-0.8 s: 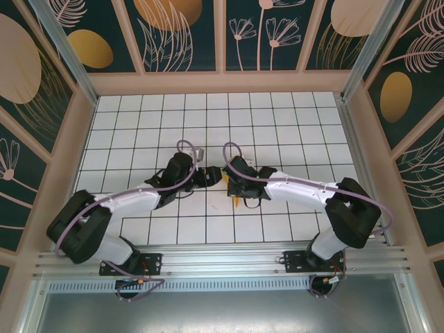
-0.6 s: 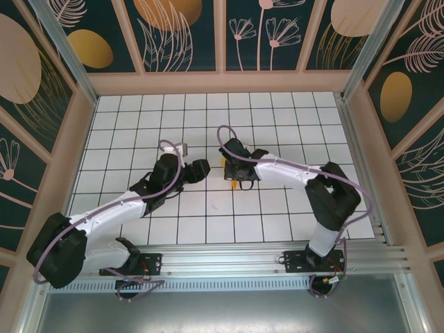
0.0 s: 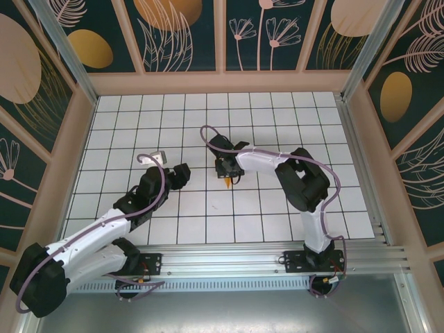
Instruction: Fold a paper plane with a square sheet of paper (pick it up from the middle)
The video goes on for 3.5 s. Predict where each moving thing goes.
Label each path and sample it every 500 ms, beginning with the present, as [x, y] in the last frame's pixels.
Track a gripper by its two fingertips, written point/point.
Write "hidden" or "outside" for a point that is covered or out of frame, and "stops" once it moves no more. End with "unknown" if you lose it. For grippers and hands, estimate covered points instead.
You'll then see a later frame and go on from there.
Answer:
robot's left gripper: [169, 169]/[185, 165] [168, 169]/[184, 165] [161, 166]/[179, 162] [137, 158]/[162, 151] [114, 162]/[138, 152] [111, 164]/[135, 156] [113, 156]/[137, 149] [113, 156]/[137, 149]
robot's right gripper: [227, 172]/[229, 172] [228, 172]/[230, 171] [223, 157]/[231, 156] [272, 128]/[288, 132] [314, 155]/[331, 163] [304, 147]/[320, 150] [302, 150]/[325, 155] [302, 149]/[326, 153]

